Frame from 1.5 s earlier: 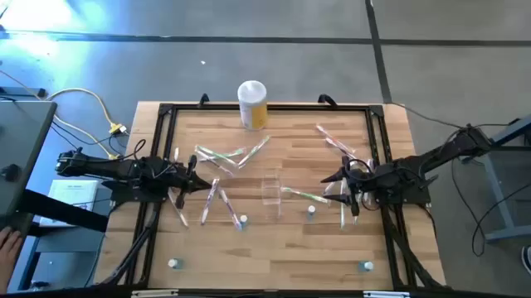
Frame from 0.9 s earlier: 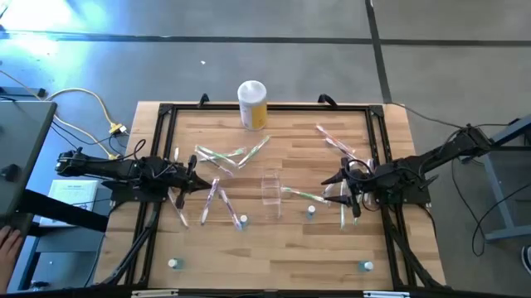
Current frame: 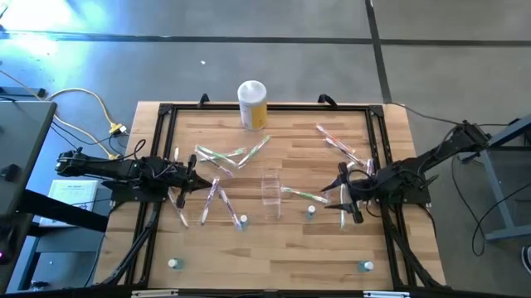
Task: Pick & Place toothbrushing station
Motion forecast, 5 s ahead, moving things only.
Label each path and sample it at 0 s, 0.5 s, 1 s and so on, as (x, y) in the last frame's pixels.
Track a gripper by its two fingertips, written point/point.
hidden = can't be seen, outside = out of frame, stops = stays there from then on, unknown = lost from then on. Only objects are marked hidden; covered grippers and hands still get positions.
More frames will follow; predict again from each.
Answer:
small blue mouthwash bottle: (310, 213) (310, 213) (310, 213) (310, 213) (310, 213) (310, 213) (309, 213) (294, 203) (279, 194) (272, 190) (273, 191)
robot's right gripper: (322, 207)/(319, 192) (319, 205)/(319, 192) (316, 213)/(316, 200) (311, 211)/(312, 199) (309, 213)/(310, 201) (309, 210)/(310, 205) (308, 211)/(308, 206) (295, 204)/(294, 198) (282, 193)/(281, 187) (273, 189)/(272, 184) (273, 191)/(272, 186)

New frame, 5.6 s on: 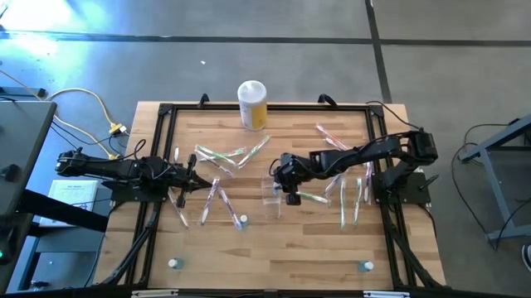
robot's right gripper: (276, 188)/(276, 183) (275, 189)/(274, 184) (275, 190)/(275, 184) (275, 190)/(275, 179) (275, 190)/(275, 178) (283, 189)/(283, 177) (307, 194)/(310, 183) (300, 196)/(302, 185) (299, 195)/(302, 185) (302, 192)/(302, 191) (307, 183)/(307, 183)

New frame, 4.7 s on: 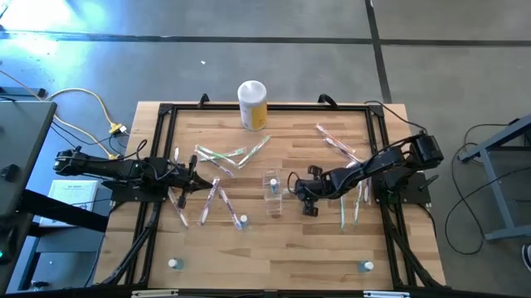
wrapped green toothbrush: (305, 195) (297, 186) (288, 176) (280, 168) (273, 163) (271, 166) (270, 167) (270, 168) (267, 165) stops
robot's right gripper: (304, 190)/(304, 190) (298, 178)/(298, 178) (285, 167)/(285, 167) (277, 157)/(277, 157) (269, 154)/(269, 154) (268, 158)/(268, 158) (268, 160)/(268, 160) (269, 163)/(269, 163) (270, 165)/(270, 162) (270, 168)/(272, 157) (278, 186)/(279, 173)

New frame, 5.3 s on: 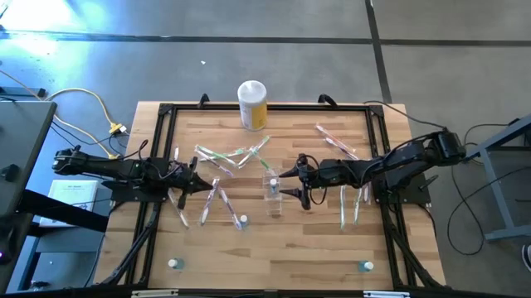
wrapped purple toothbrush: (210, 201) (210, 201) (210, 201) (210, 201) (210, 201) (210, 201) (210, 201) (208, 200) (208, 194) (217, 184) (239, 192)
wrapped purple toothbrush: (231, 209) (231, 209) (231, 209) (231, 209) (231, 209) (231, 209) (231, 209) (234, 215) stops
robot's left gripper: (213, 188)/(213, 189) (213, 189)/(213, 189) (214, 184)/(212, 192) (213, 187)/(212, 196) (214, 185)/(215, 193) (206, 194)/(212, 200) (201, 194)/(207, 200) (202, 197)/(204, 199) (201, 190)/(201, 190) (222, 181)/(222, 181) (253, 197)/(253, 197)

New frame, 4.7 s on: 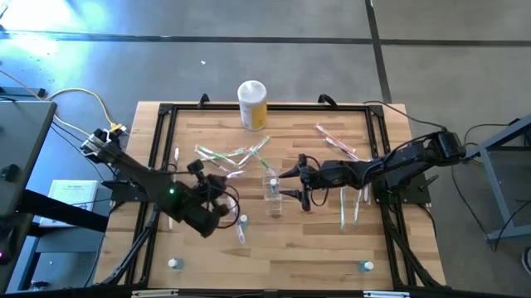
wrapped purple toothbrush: (222, 180) (249, 201) (270, 198) (270, 199) (270, 199) (270, 199) (271, 199) (275, 199) (279, 199) stops
robot's left gripper: (228, 177)/(228, 177) (262, 204)/(262, 204) (280, 201)/(280, 201) (282, 202)/(282, 202) (281, 204)/(281, 204) (280, 210)/(279, 215) (265, 174)/(268, 184) (235, 164)/(239, 173) (216, 166)/(219, 172) (198, 147)/(201, 152) (193, 146)/(196, 150)
robot's right gripper: (279, 192)/(278, 179) (282, 208)/(280, 191) (285, 215)/(283, 199) (284, 211)/(283, 198) (283, 207)/(283, 206) (283, 207)/(283, 206) (282, 201)/(282, 200) (287, 196)/(287, 196) (283, 194)/(283, 194) stops

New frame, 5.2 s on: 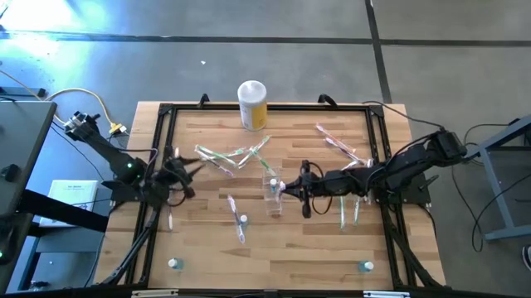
wrapped purple toothbrush: (280, 197) (279, 197) (277, 196) (277, 196) (278, 198) (269, 197) stops
robot's left gripper: (204, 160)/(206, 165) (214, 174)/(215, 180) (214, 175)/(215, 181) (213, 177)/(214, 183) stops
robot's right gripper: (280, 190)/(280, 190) (280, 189)/(280, 189) (278, 188)/(278, 187) (278, 190)/(278, 189) (278, 193)/(278, 191) (278, 198)/(278, 188) (283, 197)/(283, 187) (313, 215)/(314, 208) (335, 203)/(342, 200) (338, 197)/(346, 194) (338, 200)/(345, 196)

